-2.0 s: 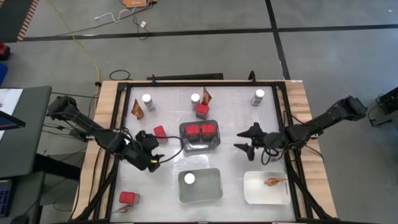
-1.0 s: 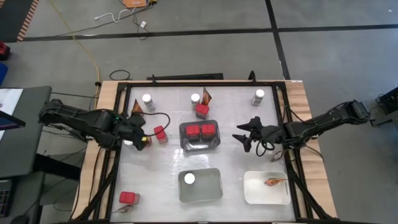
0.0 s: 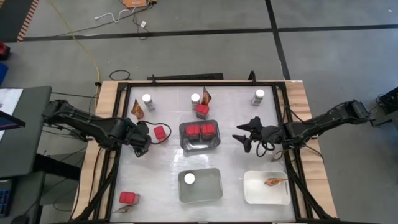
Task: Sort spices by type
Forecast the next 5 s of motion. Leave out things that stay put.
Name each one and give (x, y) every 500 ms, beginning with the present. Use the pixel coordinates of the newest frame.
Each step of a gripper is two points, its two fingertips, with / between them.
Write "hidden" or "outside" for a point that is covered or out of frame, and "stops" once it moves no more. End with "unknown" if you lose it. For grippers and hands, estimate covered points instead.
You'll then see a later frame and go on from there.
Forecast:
orange spice packet: hidden hidden hidden hidden (143, 142) (143, 142) (143, 142) hidden hidden (167, 126) (186, 130)
robot's left gripper: (139, 134)/(143, 142) (141, 136)/(142, 139) (154, 128)/(154, 128) (154, 125)/(155, 127) (141, 122)/(147, 128) (140, 132)/(145, 138) (144, 128)/(149, 134) (140, 136)/(145, 142) (144, 139)/(144, 139) (155, 127)/(155, 127) (184, 126)/(184, 126)
robot's right gripper: (232, 136)/(237, 127) (232, 136)/(236, 127) (230, 132)/(233, 122) (230, 132)/(233, 122) (230, 133)/(234, 124) (230, 133)/(234, 124) (230, 133)/(234, 124) (230, 133)/(234, 124) (230, 132)/(234, 123) (229, 133)/(232, 123) (223, 135)/(226, 123)

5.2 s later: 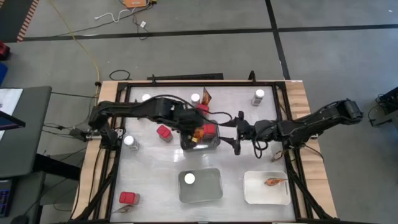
orange spice packet: (198, 133) (204, 136) (207, 139) (206, 142) (215, 144) (235, 152) (252, 172) (257, 182) stops
robot's left gripper: (194, 130)/(194, 130) (201, 135)/(201, 135) (201, 135)/(201, 135) (201, 134)/(201, 136) (196, 127)/(197, 133) (187, 133)/(188, 140) (178, 137)/(179, 142) (177, 140)/(178, 145) stops
robot's right gripper: (218, 138)/(220, 125) (208, 143)/(209, 130) (204, 139)/(204, 137) (204, 137)/(204, 137) (211, 137)/(211, 136) (239, 149)/(239, 149) (256, 170)/(256, 170) (263, 182)/(263, 182) (262, 185)/(262, 185) (258, 183)/(258, 182) (257, 183)/(257, 181)

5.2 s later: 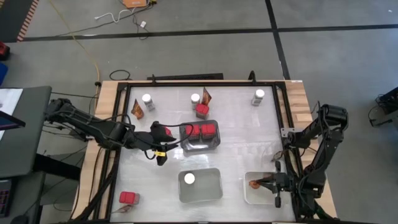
robot's left gripper: (177, 140)/(179, 145) (177, 140)/(179, 145) (177, 140)/(179, 145) (173, 139)/(175, 144) (170, 139)/(170, 144) stops
robot's right gripper: (257, 183)/(257, 181) (259, 182)/(259, 180) (255, 166)/(255, 163) (239, 144)/(241, 138) (237, 108)/(244, 99) (253, 97)/(258, 87) (260, 97)/(263, 87) (258, 99)/(259, 90) (258, 103)/(259, 96) (260, 105)/(261, 98) (251, 126)/(253, 117)

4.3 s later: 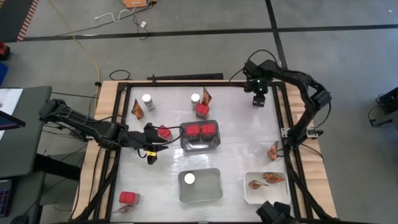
robot's right gripper: (258, 104)/(259, 97) (258, 113)/(260, 105) (234, 156)/(233, 146) (212, 177)/(211, 167) (207, 183)/(207, 173) (204, 184)/(204, 175) (202, 186)/(201, 175) (199, 187)/(198, 176) stops

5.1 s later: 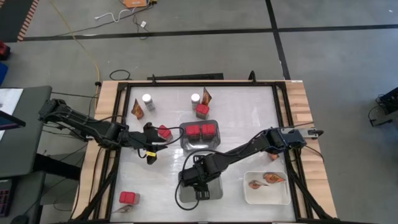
robot's right gripper: (198, 187)/(197, 177) (198, 187)/(197, 177) (198, 188)/(197, 174) (196, 187)/(198, 173) (195, 186)/(198, 172) (214, 169)/(216, 153) (234, 153)/(239, 140) (233, 131)/(238, 118) (231, 128)/(236, 116) stops

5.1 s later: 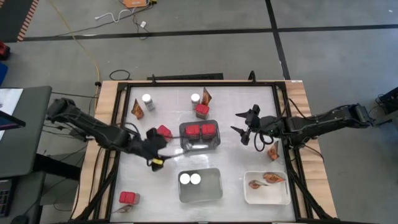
robot's left gripper: (169, 144)/(171, 158) (161, 172)/(160, 187) (142, 185)/(146, 200) (120, 184)/(124, 199) (113, 201)/(121, 215) (117, 206)/(121, 218) (113, 206)/(118, 217) (114, 204)/(121, 212) (115, 205)/(122, 214) (116, 214)/(117, 216) (111, 215)/(111, 215)
robot's right gripper: (231, 127)/(236, 115) (231, 127)/(236, 115) (230, 128)/(235, 116) (231, 130)/(236, 118) (232, 135)/(235, 123) stops

